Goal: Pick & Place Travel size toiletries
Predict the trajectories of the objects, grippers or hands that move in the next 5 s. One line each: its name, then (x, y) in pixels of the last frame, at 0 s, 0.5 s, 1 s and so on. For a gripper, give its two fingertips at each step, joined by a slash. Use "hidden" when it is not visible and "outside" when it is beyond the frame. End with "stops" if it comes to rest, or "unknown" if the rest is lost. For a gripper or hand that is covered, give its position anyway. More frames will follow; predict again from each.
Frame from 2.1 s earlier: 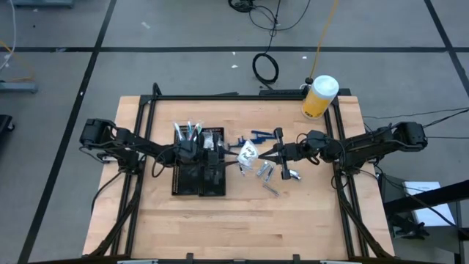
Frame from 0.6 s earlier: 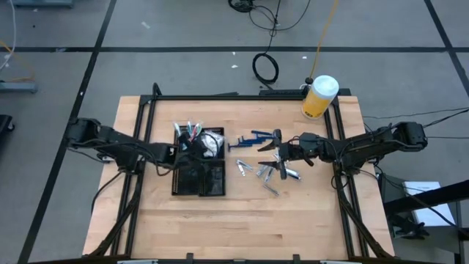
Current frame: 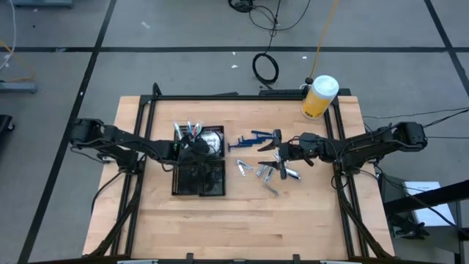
robot's left gripper: (209, 152)/(209, 152) (209, 146)/(209, 146) (203, 137)/(205, 140) (201, 128)/(206, 135) (215, 137)/(218, 144) (213, 148)/(214, 148) (213, 150)/(213, 151) (219, 145)/(219, 146) (227, 138)/(227, 139) stops
robot's right gripper: (258, 162)/(257, 151) (258, 162)/(257, 152) (258, 162)/(257, 152) (258, 162)/(257, 152) (258, 162)/(257, 152) (258, 162)/(257, 152) (258, 162)/(257, 152) (259, 161)/(258, 150) (263, 151)/(265, 142) (263, 135)/(266, 128) (264, 138)/(266, 133)

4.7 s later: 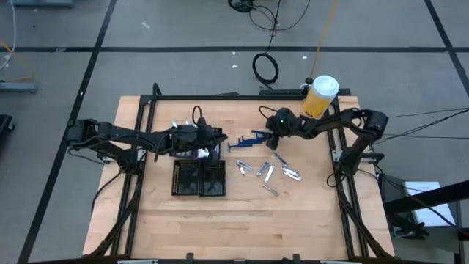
blue disposable razor: (263, 133) (263, 133) (260, 133) (256, 133) (254, 140) (253, 141) (254, 141) (254, 141) (254, 140) (211, 152) (190, 169)
robot's left gripper: (227, 136)/(228, 137) (227, 136)/(228, 137) (227, 136)/(228, 137) (233, 134)/(235, 139) (249, 132)/(251, 144) (262, 132)/(264, 144) (264, 132)/(265, 141) (265, 137)/(265, 138) (262, 137)/(262, 138) (215, 153)/(215, 153) (191, 168)/(192, 168)
robot's right gripper: (262, 135)/(265, 129) (265, 137)/(266, 135) (265, 135)/(265, 134) (256, 133)/(256, 132) (265, 140)/(265, 139) (265, 141)/(265, 140) (265, 141)/(265, 140) (265, 141)/(265, 139) (264, 147)/(264, 136) stops

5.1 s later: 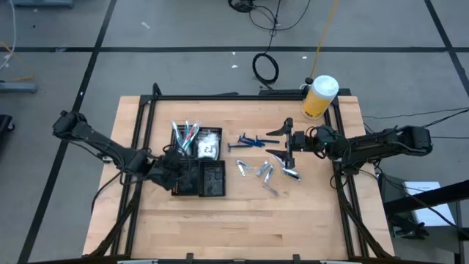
blue disposable razor: (187, 173) (188, 177) (190, 181) stops
blue disposable razor: (267, 141) (267, 141) (267, 141) (267, 141) (266, 141) (265, 138) (265, 135) (267, 140) (268, 144) (266, 144) (257, 143)
robot's left gripper: (190, 170)/(191, 170) (186, 171)/(191, 176) (196, 161)/(200, 169) (203, 137)/(208, 148) (206, 133)/(212, 143) (207, 134)/(213, 143) (220, 136)/(225, 146) (249, 140)/(251, 152) (265, 137)/(266, 150) (267, 142)/(267, 148) (263, 140)/(263, 141)
robot's right gripper: (266, 149)/(266, 135) (265, 150)/(265, 136) (267, 144)/(269, 133) (270, 143)/(273, 135) (271, 146)/(271, 142) (271, 144)/(271, 143) (264, 138)/(264, 137) (266, 144)/(266, 143) (266, 145)/(266, 144) (266, 146)/(266, 145) (264, 143)/(265, 135)

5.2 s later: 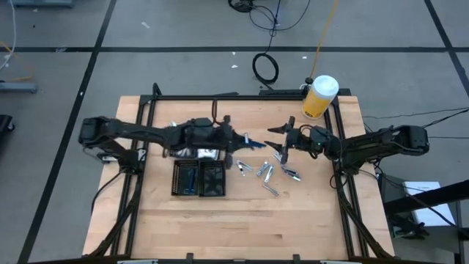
blue disposable razor: (253, 142) (202, 162) (186, 174) (188, 176) (191, 178) stops
blue disposable razor: (254, 142) (254, 142) (254, 142) (254, 142) (254, 142) (254, 142) (254, 142) (254, 142) (254, 142) (251, 131) (249, 124)
robot's left gripper: (252, 142)/(252, 143) (204, 162)/(204, 162) (185, 173)/(187, 175) (182, 173)/(188, 179) (201, 158)/(204, 168) (206, 136)/(210, 148) (210, 133)/(216, 143) (211, 129)/(217, 138) (211, 130)/(217, 139) (211, 130)/(217, 139) (220, 133)/(225, 143)
robot's right gripper: (264, 141)/(267, 130) (264, 141)/(267, 130) (264, 141)/(267, 130) (264, 141)/(267, 131) (259, 145)/(261, 136) (258, 142)/(261, 134) (261, 139)/(264, 132) (263, 147)/(265, 139) (263, 148)/(264, 144) (264, 143)/(264, 143) (258, 131)/(258, 130)

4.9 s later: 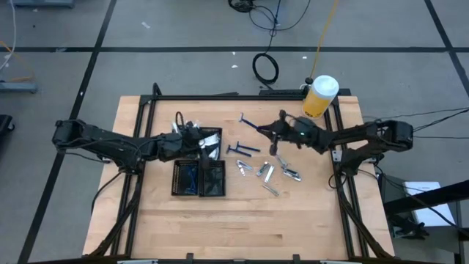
blue disposable razor: (248, 122) (253, 132) (254, 135) (253, 136) (248, 139) (222, 143) (197, 148) (191, 166) (180, 158) (171, 155) (175, 163)
robot's left gripper: (217, 133)/(222, 143) (236, 133)/(240, 144) (255, 132)/(258, 144) (257, 133)/(260, 144) (258, 137)/(258, 138) (235, 131)/(235, 132) (188, 167)/(188, 167) (190, 175)/(190, 175) (185, 160)/(185, 161) (180, 161)/(179, 161) (186, 173)/(186, 173)
robot's right gripper: (257, 129)/(257, 128) (259, 138)/(259, 137) (259, 140)/(259, 139) (258, 140)/(258, 139) (258, 143)/(258, 138) stops

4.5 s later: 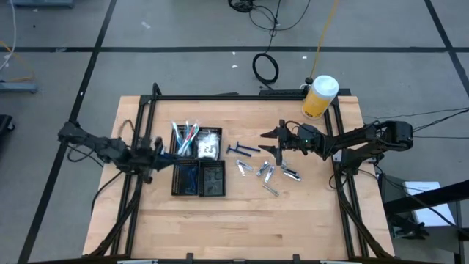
blue disposable razor: (171, 155) (175, 163) (180, 170) (184, 177) stops
blue disposable razor: (247, 147) (247, 147) (247, 147) (247, 147) (247, 147) (247, 147) (249, 143) (249, 135) (253, 144) stops
robot's left gripper: (180, 161)/(179, 161) (186, 173)/(186, 173) (186, 173)/(187, 174) (188, 171)/(189, 173) (194, 153)/(194, 156) (193, 136)/(194, 139) (192, 134)/(193, 137) (196, 134)/(198, 137) (216, 134)/(220, 144) (250, 140)/(252, 152) (254, 142)/(255, 152)
robot's right gripper: (258, 145)/(260, 136) (258, 145)/(260, 136) (258, 145)/(260, 136) (259, 144)/(261, 135) (253, 151)/(255, 143) (255, 152)/(256, 147) (256, 147)/(256, 146) (254, 137)/(254, 137) (255, 146)/(255, 146) stops

